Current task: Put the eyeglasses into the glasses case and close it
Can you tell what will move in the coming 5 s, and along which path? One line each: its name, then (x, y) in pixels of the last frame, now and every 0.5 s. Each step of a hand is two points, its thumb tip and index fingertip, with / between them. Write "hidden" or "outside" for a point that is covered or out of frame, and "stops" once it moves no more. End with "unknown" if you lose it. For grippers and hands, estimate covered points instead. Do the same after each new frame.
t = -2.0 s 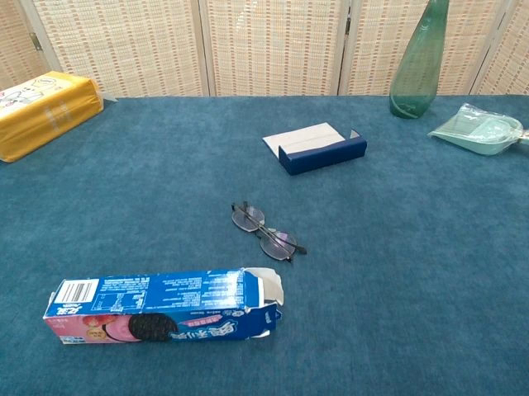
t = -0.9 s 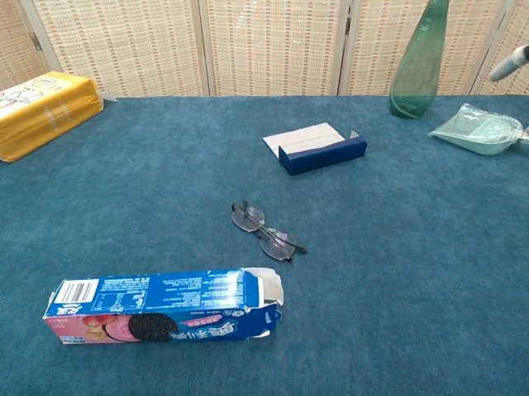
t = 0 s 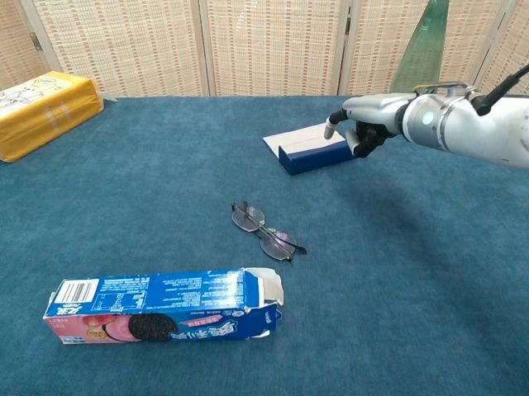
dark blue glasses case: (315, 148) (315, 148) (308, 163) (350, 184) (383, 193) (380, 197) (369, 215) (366, 222) (357, 217) (338, 204) (322, 195)
silver robot hand: (349, 132)/(327, 137) (314, 143)/(298, 148) (334, 166)/(316, 173) (404, 176)/(385, 189) (431, 145)/(412, 163) (420, 138)/(403, 154) (373, 166)/(359, 177) (362, 198)/(340, 171) (343, 199)/(323, 163) (322, 184)/(304, 149) (309, 174)/(287, 139)

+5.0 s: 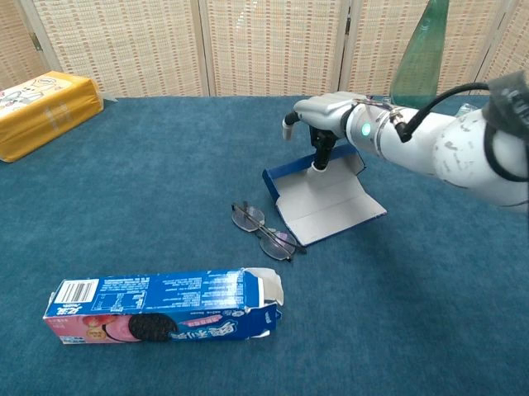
dark blue glasses case: (322, 195) (336, 204) stops
thin-framed eyeglasses: (265, 233) (264, 233) (264, 233) (264, 233) (264, 233) (249, 240) (245, 242) (243, 243) (242, 241) (261, 215) (311, 188)
silver robot hand: (309, 174)/(287, 139) (333, 168)/(307, 134) (300, 177)/(270, 139) (289, 221)/(247, 189) (275, 230)/(235, 204) (249, 243)/(206, 216) (251, 242)/(219, 222) (248, 242)/(235, 233) (244, 237)/(241, 234) (263, 209)/(260, 206) (312, 183)/(309, 179)

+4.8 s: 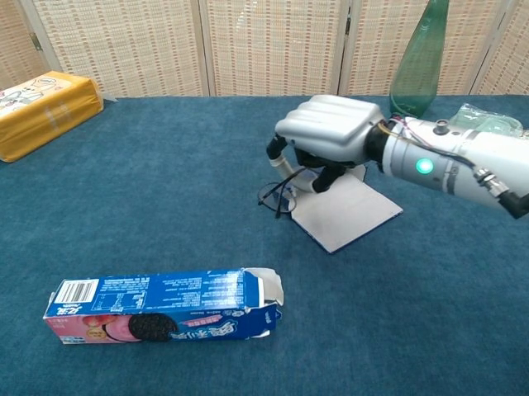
thin-framed eyeglasses: (292, 186) (340, 191) (341, 193) (338, 200) (338, 202) (340, 202) (341, 202) (341, 202) (336, 201) (321, 196) (321, 194)
silver robot hand: (293, 181)/(291, 177) (341, 186)/(337, 181) (343, 189)/(338, 182) (350, 190)/(305, 145) (343, 188)/(295, 125) (328, 192)/(284, 135) (317, 194)/(276, 141) (330, 196)/(286, 143) (341, 197)/(294, 146) (328, 191)/(278, 144) (322, 185)/(279, 134)

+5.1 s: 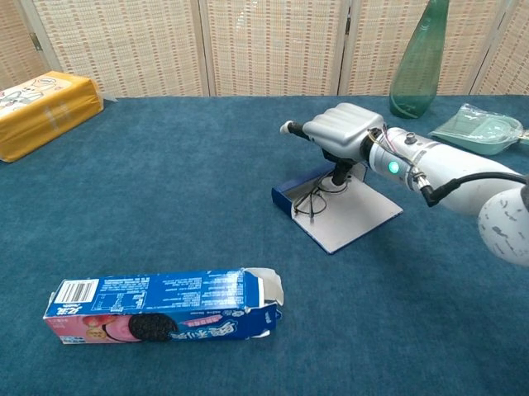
dark blue glasses case: (335, 205) (335, 205) (334, 204) (334, 204) (334, 204) (334, 204) (333, 203) (322, 195) (310, 188) (315, 189) (341, 200)
thin-framed eyeglasses: (322, 194) (322, 194) (319, 190) (319, 189) (319, 189) (319, 189) (319, 188) (310, 186) (304, 184) (311, 186) (337, 205)
silver robot hand: (323, 182)/(281, 131) (326, 193)/(276, 148) (308, 196)/(264, 146) (331, 187)/(284, 134) (377, 209)/(346, 170) (385, 218)/(358, 179) (387, 222)/(359, 183) (376, 206)/(351, 177) (351, 196)/(340, 183) (351, 199)/(347, 192) (380, 207)/(379, 201)

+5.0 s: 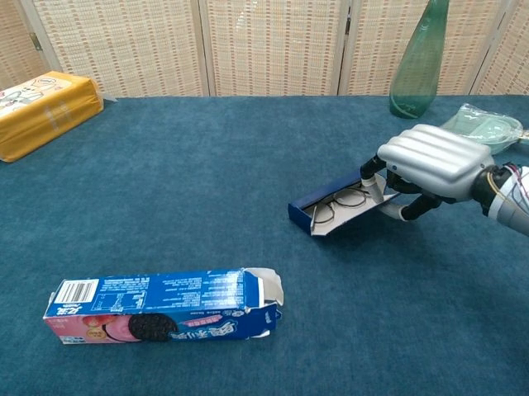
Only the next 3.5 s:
dark blue glasses case: (341, 200) (318, 199) (304, 199) (304, 199) (304, 198) (301, 196) stops
thin-framed eyeglasses: (337, 205) (314, 203) (303, 201) hidden hidden hidden hidden hidden
silver robot hand: (380, 207)/(379, 201) (347, 191)/(345, 186) (317, 182)/(315, 173) (310, 182)/(284, 161) (320, 182)/(288, 155) (318, 198)/(294, 177) (328, 186)/(282, 132) (433, 131)/(392, 53)

